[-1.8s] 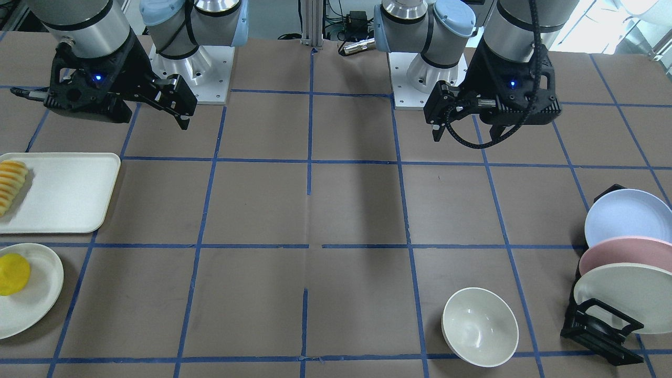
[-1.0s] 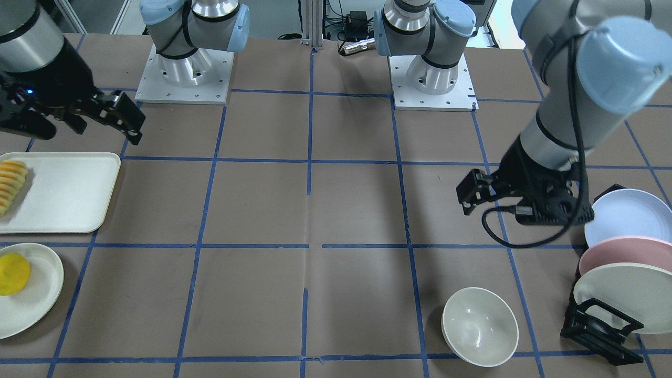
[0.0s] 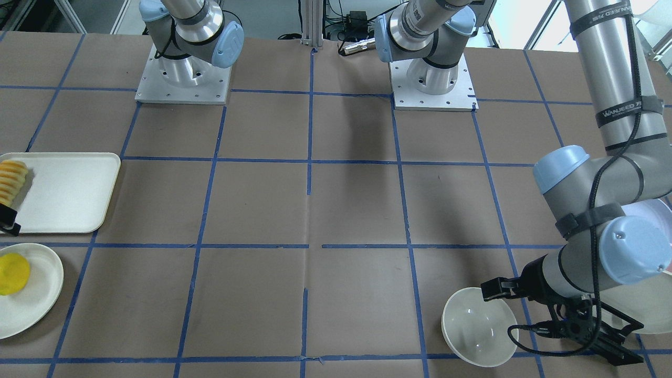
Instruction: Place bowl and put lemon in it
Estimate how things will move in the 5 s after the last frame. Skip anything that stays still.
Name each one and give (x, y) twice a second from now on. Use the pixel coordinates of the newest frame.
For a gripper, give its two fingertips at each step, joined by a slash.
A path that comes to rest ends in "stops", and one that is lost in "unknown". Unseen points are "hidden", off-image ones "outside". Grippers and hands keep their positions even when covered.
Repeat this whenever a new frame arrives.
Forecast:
white bowl: (480, 327) (480, 327) (479, 327) (478, 327) (476, 319) (472, 308) (445, 294) (369, 263) (309, 238) (298, 233) (305, 235)
yellow lemon: (12, 274) (12, 274) (12, 274) (12, 274) (9, 275) (6, 277) (2, 266) (10, 246) (58, 234) (113, 227) (170, 222)
robot's left gripper: (526, 296)/(486, 296) (517, 301)/(479, 302) (518, 312)/(484, 314) (507, 318)/(487, 319) (496, 320)/(496, 320) (499, 310)/(499, 310) (477, 298)/(477, 298) (391, 266)/(391, 266) (324, 238)/(324, 238) (330, 239)/(330, 239) (337, 240)/(337, 240)
robot's right gripper: (15, 234)/outside (13, 268)/outside (16, 269)/outside (25, 268)/outside (31, 269)/outside (21, 273)/outside (9, 264)/outside (25, 242)/outside (77, 229)/(44, 229) (144, 223)/(112, 222) (204, 217)/(173, 216)

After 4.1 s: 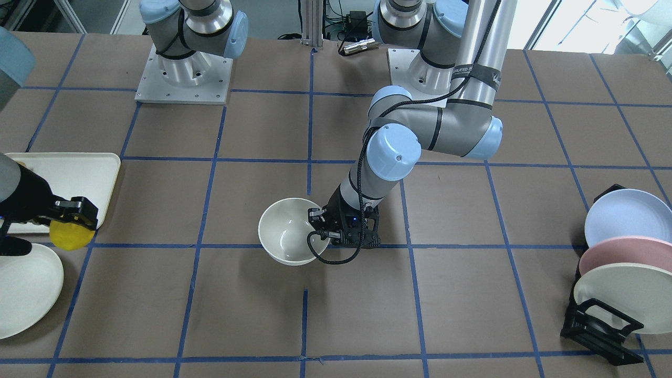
white bowl: (293, 231) (300, 234) (306, 236) stops
yellow lemon: (71, 231) (128, 226) (186, 221) (234, 221) (267, 227) (288, 234) (308, 240) stops
robot's left gripper: (324, 237)/(324, 237) (332, 239)/(332, 239) (337, 240)/(337, 240) (367, 240)/(337, 237) (421, 204)/(377, 200) (459, 165)/(411, 162) (484, 149)/(433, 148) (490, 141)/(438, 140) (492, 139)/(440, 138) (486, 137)/(435, 136) (485, 137)/(433, 135)
robot's right gripper: (94, 227)/(61, 227) (163, 222)/(131, 220) (217, 216)/(186, 215) (249, 216)/(219, 215) (291, 220)/(262, 219) (317, 228)/(291, 228) (323, 237)/(297, 237) (322, 238)/(297, 239) (326, 237)/(289, 237) (290, 222)/(246, 219) (195, 189)/(145, 182)

